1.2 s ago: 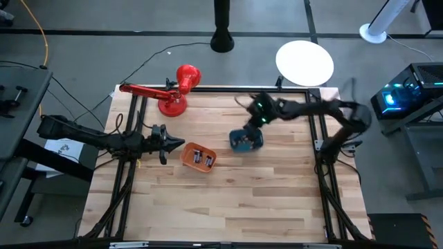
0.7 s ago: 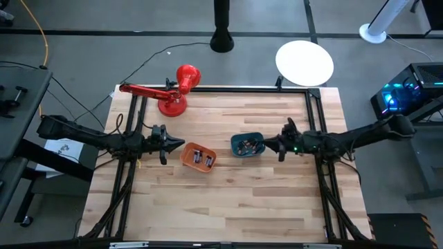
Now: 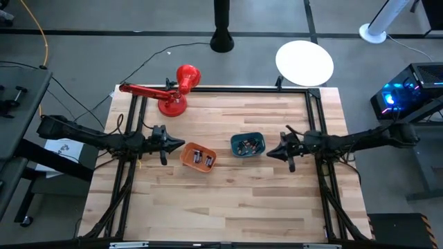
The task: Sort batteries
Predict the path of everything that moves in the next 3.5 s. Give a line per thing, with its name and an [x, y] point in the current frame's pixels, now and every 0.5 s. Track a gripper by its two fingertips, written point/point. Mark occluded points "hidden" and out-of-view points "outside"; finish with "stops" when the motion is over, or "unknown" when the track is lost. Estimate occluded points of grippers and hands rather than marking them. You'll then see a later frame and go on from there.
robot's left gripper: [185, 143]/[185, 143] [181, 143]/[181, 143] [173, 132]/[173, 132] [173, 136]/[173, 136] [173, 150]/[173, 150] stops
robot's right gripper: [266, 154]/[266, 154] [272, 154]/[272, 154] [281, 145]/[281, 145] [280, 147]/[280, 147] stops

